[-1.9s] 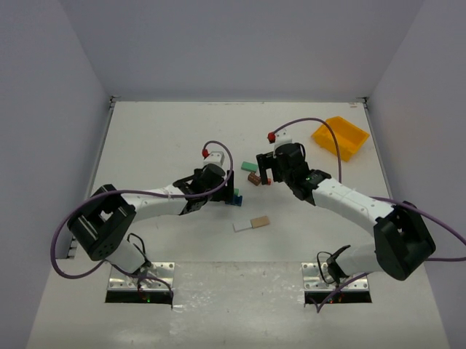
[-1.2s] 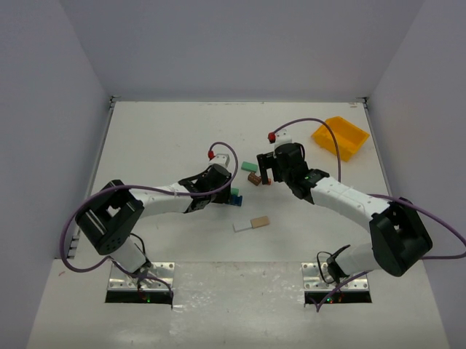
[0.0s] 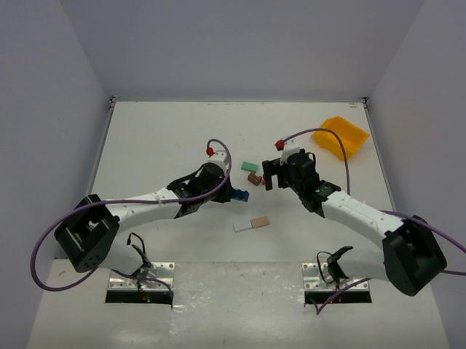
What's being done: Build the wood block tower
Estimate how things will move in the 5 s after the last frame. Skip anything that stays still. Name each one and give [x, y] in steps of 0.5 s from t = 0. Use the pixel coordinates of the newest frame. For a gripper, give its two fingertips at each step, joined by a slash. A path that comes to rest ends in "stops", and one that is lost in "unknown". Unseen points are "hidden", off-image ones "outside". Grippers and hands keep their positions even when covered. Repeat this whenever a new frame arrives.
blue arch block: [240, 195] [244, 182] [245, 181] [246, 182] [245, 177] hidden hidden hidden hidden hidden hidden
green cylinder block: [230, 192] [228, 198] [226, 207] [224, 218] [219, 234] [216, 248] [214, 257] stops
robot's left gripper: [233, 191]/[233, 191] [235, 174]/[235, 174] [239, 178]/[240, 178] [240, 180]/[241, 180] [236, 179]/[241, 181] [204, 171]/[222, 168] [182, 171]/[204, 164] stops
robot's right gripper: [263, 175]/[286, 169] [252, 198]/[266, 178] [246, 202]/[254, 176] [245, 194]/[249, 178] [243, 180]/[245, 172] [243, 124]/[247, 118] [260, 179]/[261, 173] [260, 197]/[261, 192] [253, 198]/[254, 192] stops

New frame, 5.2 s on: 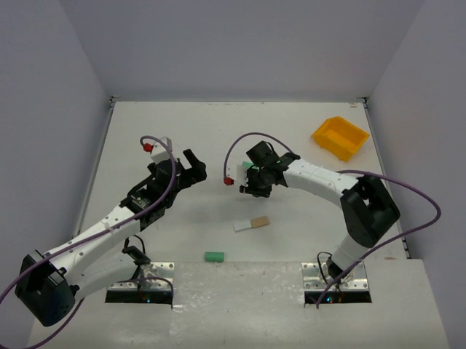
robot's right gripper: [255, 195]/[255, 189] [248, 219]/[247, 213] [247, 226]/[247, 220] [246, 226]/[246, 220] [246, 226]/[245, 219] [246, 225]/[246, 219] [246, 225]/[246, 219] [247, 226]/[246, 220] [247, 229]/[246, 218] [248, 235]/[245, 212] [245, 231]/[243, 206]

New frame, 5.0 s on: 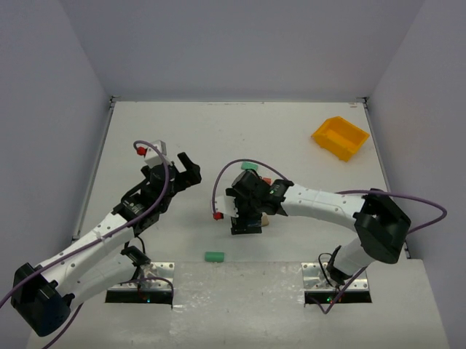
robot's left gripper: [174, 173]/[198, 167] [180, 173]/[204, 167] [189, 166]/[213, 162] [197, 160]/[221, 159] [199, 162]/[222, 162] [200, 163]/[223, 162] [200, 163]/[223, 162] [200, 163]/[223, 162] [211, 166]/[232, 168] [231, 173]/[246, 177] [238, 178]/[245, 180]
robot's right gripper: [245, 230]/[242, 205] [226, 177]/[236, 150] [269, 148]/[294, 144] [262, 166]/[284, 161] [258, 172]/[278, 167] [250, 181]/[267, 172] [251, 181]/[263, 174] [254, 182]/[259, 179] [250, 179]/[254, 175] [247, 184]/[250, 178] [246, 183]/[249, 177]

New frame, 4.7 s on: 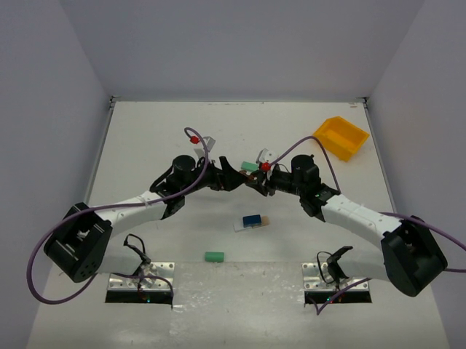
brown arch block: [248, 177] [247, 178] [245, 180] [240, 182] [239, 200] [239, 203] [238, 198] [230, 168] [208, 140] [197, 135] [197, 135]
robot's left gripper: [233, 175]/[247, 179] [240, 179]/[245, 180] [242, 180]/[245, 181] [241, 182]/[245, 184] [238, 200]/[238, 206] [238, 200]/[239, 207] [238, 196]/[239, 203] [229, 172]/[238, 196] [197, 164]/[218, 172] [190, 155]/[214, 153] [187, 136]/[207, 122]
robot's right gripper: [246, 183]/[249, 177] [246, 185]/[248, 179] [245, 187]/[247, 181] [239, 189]/[250, 169] [245, 217]/[244, 192] [242, 212]/[242, 194] [240, 208]/[240, 201] [237, 175]/[240, 170] [253, 132]/[254, 130] [263, 164]/[264, 162] [273, 155]/[291, 141]

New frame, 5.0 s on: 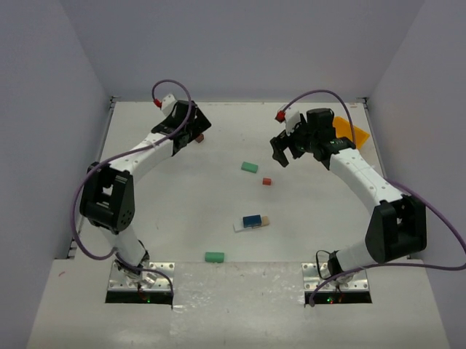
brown arch block: [197, 135] [197, 135] [197, 135] [197, 135] [197, 135] [197, 135] [197, 135] [197, 136] [200, 131] [207, 117] hidden
robot's left gripper: [186, 137]/[206, 124] [197, 129]/[219, 126] [193, 113]/[212, 121] [191, 130]/[209, 137] [193, 129]/[207, 135] [193, 130]/[206, 136] [194, 131]/[205, 137] [195, 132]/[202, 136] [196, 130]/[203, 132] [221, 125]/[230, 125] [236, 172]/[246, 171]
robot's right gripper: [273, 155]/[290, 140] [276, 159]/[294, 145] [274, 165]/[289, 150] [272, 165]/[287, 150] [272, 166]/[287, 152] [272, 166]/[287, 152] [273, 167]/[287, 153] [273, 166]/[288, 152] [272, 165]/[287, 151] [281, 158]/[301, 146] [295, 143]/[320, 135]

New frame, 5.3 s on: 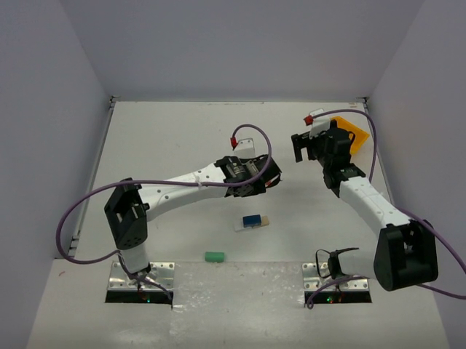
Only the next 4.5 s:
robot's left gripper: [245, 188]/[255, 187] [250, 207]/[261, 205] [247, 218]/[257, 217] stops

